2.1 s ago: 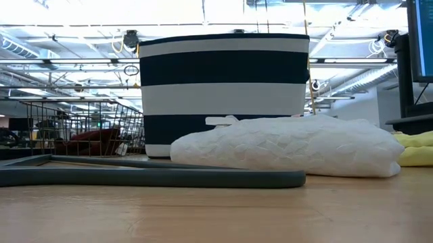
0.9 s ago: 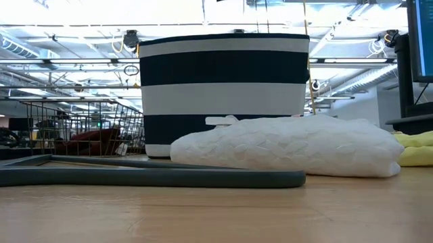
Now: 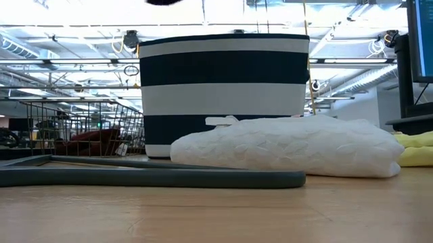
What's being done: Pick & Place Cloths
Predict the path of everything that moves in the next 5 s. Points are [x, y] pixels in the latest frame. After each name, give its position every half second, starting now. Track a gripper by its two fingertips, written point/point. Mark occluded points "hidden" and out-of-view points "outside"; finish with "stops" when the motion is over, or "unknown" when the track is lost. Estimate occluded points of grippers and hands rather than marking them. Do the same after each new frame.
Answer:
black cloth with white print: [163, 1] [135, 8] [117, 24] [106, 54] [96, 84] [93, 99] [93, 107] [100, 129] [101, 134] stops
robot's left gripper: outside outside [131, 7]/[132, 6] [111, 46]/[112, 46] [109, 78]/[110, 79] [107, 95]/[108, 96] [104, 98]/[110, 99] [101, 98]/[117, 101] [110, 74]/[126, 72] [117, 35]/[119, 33] [135, 2]/[135, 2]

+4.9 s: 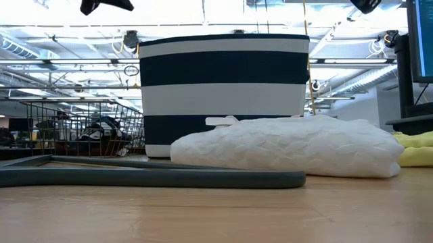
dark blue cloth: hidden hidden hidden hidden hidden hidden hidden hidden hidden [418, 138] [350, 102]
robot's left gripper: [134, 9]/[134, 8] outside [135, 2]/[135, 1] outside outside outside outside outside outside [107, 2]/outside outside

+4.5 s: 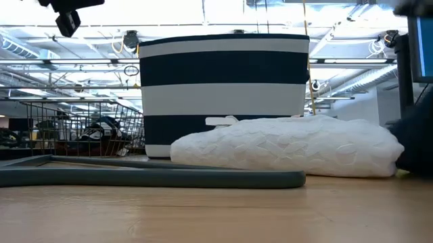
dark blue cloth: [418, 138] [350, 102] [281, 66] [212, 30] [219, 18] [223, 11] hidden hidden [237, 5] [166, 22] [101, 30]
robot's left gripper: [107, 2]/outside outside outside outside outside outside outside outside outside outside outside

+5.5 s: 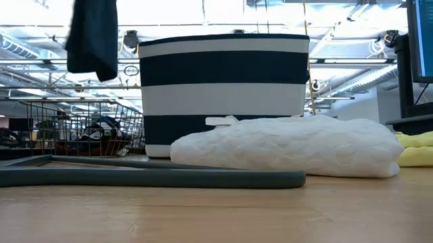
dark blue cloth: [93, 38] [83, 45] [83, 59] [84, 77] [90, 106] [92, 124] [92, 128] [91, 132] stops
robot's left gripper: outside outside [95, 20]/[96, 20] [100, 40]/[100, 41] [113, 75]/[114, 75] [110, 100]/[110, 100] [108, 110]/[113, 109] [102, 98]/[119, 94] [108, 48]/[119, 37] [109, 23]/[109, 22] [109, 22]/[109, 22]
robot's right gripper: outside outside outside outside outside outside outside outside outside [339, 29]/[339, 29] [351, 44]/[351, 44]

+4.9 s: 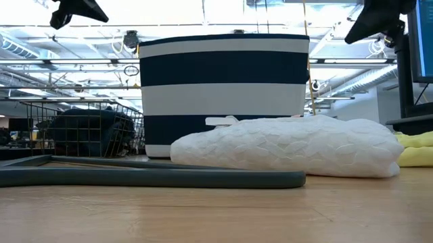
yellow cloth: [410, 149] [410, 149] [410, 149] [410, 149] [410, 149] [410, 149] [410, 149] [410, 150] [411, 150] [409, 140] [396, 109]
robot's right gripper: [346, 42]/[346, 42] [394, 67]/[394, 67] [391, 75]/[405, 77] [384, 75]/[413, 78] [381, 86]/[409, 85] [381, 119]/[408, 118] [378, 134]/[405, 133] [407, 175]/outside [427, 177]/[432, 177] [421, 148]/[425, 148] [385, 80]/[388, 81]

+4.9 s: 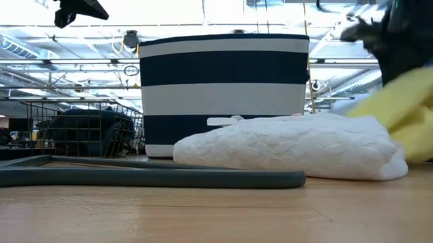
yellow cloth: [401, 117] [376, 73] [342, 32] [275, 9] [250, 11] hidden hidden hidden hidden hidden hidden
robot's left gripper: [109, 20]/[110, 19] [109, 20]/[110, 19] [110, 19]/[110, 18] [116, 11]/[116, 10] stops
robot's right gripper: [388, 92]/[392, 92] [373, 43]/[376, 43] outside outside outside [244, 9]/[244, 11] [240, 36]/[240, 37] [238, 66]/[237, 66] [239, 89]/[238, 89] [242, 98]/[240, 98] [241, 107]/[238, 107]

